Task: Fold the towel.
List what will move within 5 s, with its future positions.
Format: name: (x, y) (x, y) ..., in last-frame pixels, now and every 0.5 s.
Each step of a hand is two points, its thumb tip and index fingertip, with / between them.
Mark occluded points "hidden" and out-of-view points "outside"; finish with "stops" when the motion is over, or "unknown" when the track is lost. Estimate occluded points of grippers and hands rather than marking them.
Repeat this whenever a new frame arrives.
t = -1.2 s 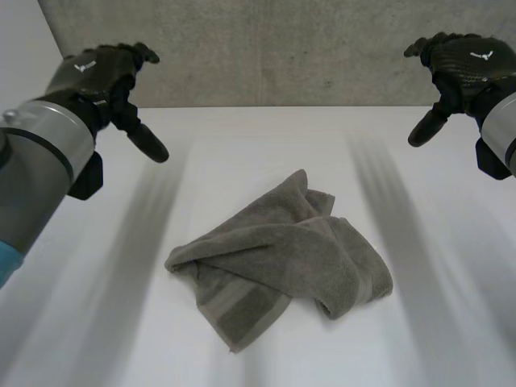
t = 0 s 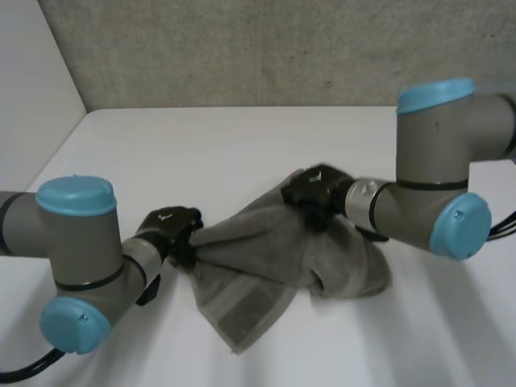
gray towel: (285, 257) (253, 143) (238, 222) (240, 236) (241, 236) (245, 234) (250, 229) (255, 225) (255, 225) (257, 223) (262, 216)
left black robot hand: (188, 261)/(198, 228) (178, 145)/(185, 93) (189, 269)/(216, 206) (174, 299)/(205, 217) (155, 301)/(181, 220) (149, 298)/(173, 220) (136, 297)/(155, 228) (122, 296)/(138, 236) (126, 281)/(142, 230) (125, 255)/(139, 223) (104, 218)/(119, 182)
right black robot hand: (318, 227)/(289, 203) (335, 125)/(313, 88) (336, 244)/(303, 192) (353, 237)/(313, 175) (349, 253)/(314, 219) (358, 245)/(331, 225) (381, 245)/(359, 219) (405, 244)/(386, 212) (403, 251)/(383, 217) (402, 250)/(383, 217) (424, 225)/(398, 195)

